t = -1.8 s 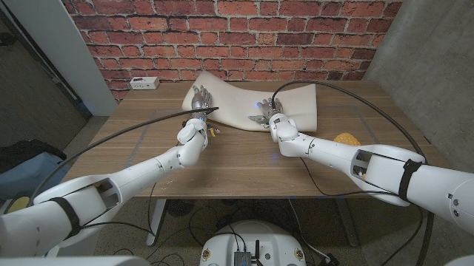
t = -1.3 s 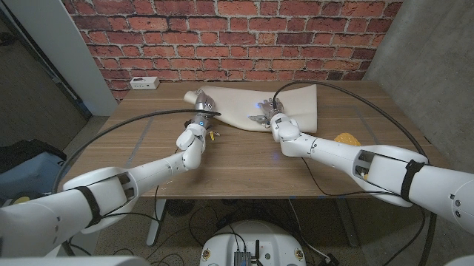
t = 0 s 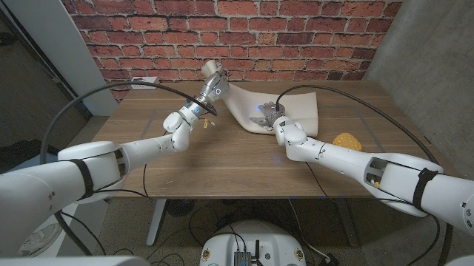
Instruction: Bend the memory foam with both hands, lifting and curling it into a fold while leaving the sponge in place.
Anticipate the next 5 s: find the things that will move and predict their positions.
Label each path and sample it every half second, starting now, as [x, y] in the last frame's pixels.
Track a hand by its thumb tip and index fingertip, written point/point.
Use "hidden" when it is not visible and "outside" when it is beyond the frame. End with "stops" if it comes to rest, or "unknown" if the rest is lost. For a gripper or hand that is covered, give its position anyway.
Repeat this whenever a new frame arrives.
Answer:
cream memory foam sheet: [266, 107] [268, 105] [272, 103] [276, 100] [278, 99] [280, 100] [282, 101] [283, 101] [285, 102] stops
left robot hand: [220, 74]/[221, 65] [233, 67]/[237, 58] [248, 63]/[255, 54] [262, 62]/[269, 53] [273, 64]/[279, 56] [280, 68]/[286, 61] [283, 72]/[287, 65] [286, 75]/[288, 67] [287, 74]/[289, 66] [289, 75]/[291, 67] [291, 76]/[293, 69]
right robot hand: [250, 119]/[260, 106] [251, 120]/[260, 106] [252, 120]/[260, 107] [254, 121]/[261, 108] [258, 124]/[264, 110] [260, 125]/[266, 111] [264, 123]/[271, 108] [269, 120]/[278, 102] [276, 114]/[288, 93] [287, 107]/[301, 84] [300, 104]/[314, 81]

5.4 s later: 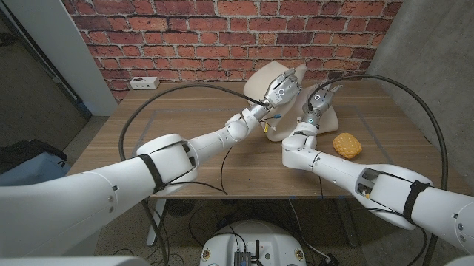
left robot hand: [291, 75]/[293, 68] [290, 74]/[293, 66] [291, 74]/[293, 66] [298, 79]/[298, 71] [302, 84]/[298, 73] [310, 91]/[305, 81] [308, 106]/[314, 83] [309, 111]/[311, 85] stops
right robot hand: [306, 106]/[320, 82] [321, 94]/[342, 75] [336, 88]/[356, 73] [353, 81]/[378, 64] [361, 80]/[390, 61] [363, 79]/[393, 58] [363, 78]/[391, 58] [355, 78]/[381, 58] [341, 83]/[366, 62] [331, 90]/[358, 69] [329, 99]/[352, 84]

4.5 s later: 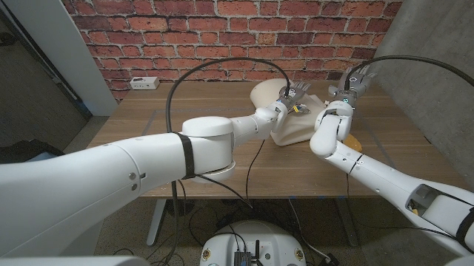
left robot hand: [309, 111]/[310, 84] [309, 111]/[311, 84] [309, 109]/[311, 84] [308, 104]/[310, 81] [309, 89]/[308, 69] [303, 78]/[302, 60] [296, 76]/[292, 59] [290, 81]/[287, 63] [286, 89]/[284, 74] [284, 98]/[282, 86] [281, 108]/[280, 98]
right robot hand: [331, 90]/[358, 69] [329, 99]/[352, 84] [326, 107]/[350, 95] [323, 111]/[349, 100] [322, 111]/[347, 100] [322, 111]/[347, 100] [322, 111]/[347, 100] stops

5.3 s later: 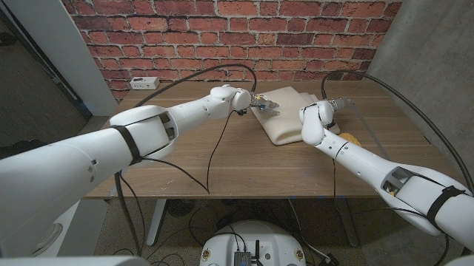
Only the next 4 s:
cream memory foam sheet: [291, 114] [291, 113] [291, 113] [290, 110] [287, 106] [285, 103] [284, 96] [273, 103] [267, 102]
left robot hand: [280, 113]/[278, 105] [280, 112]/[278, 102] [279, 110]/[277, 98] [278, 95]/[274, 81] [269, 82]/[266, 69] [259, 69]/[255, 58] [247, 60]/[242, 50] [234, 53]/[229, 44] [220, 51]/[216, 43]
right robot hand: [319, 109]/[343, 99] [319, 109]/[342, 98] [318, 108]/[342, 97] [316, 105]/[339, 92] [313, 104]/[335, 89] [313, 100]/[327, 91] [318, 78]/[327, 75] [328, 72]/[326, 62] [330, 63]/[335, 52]

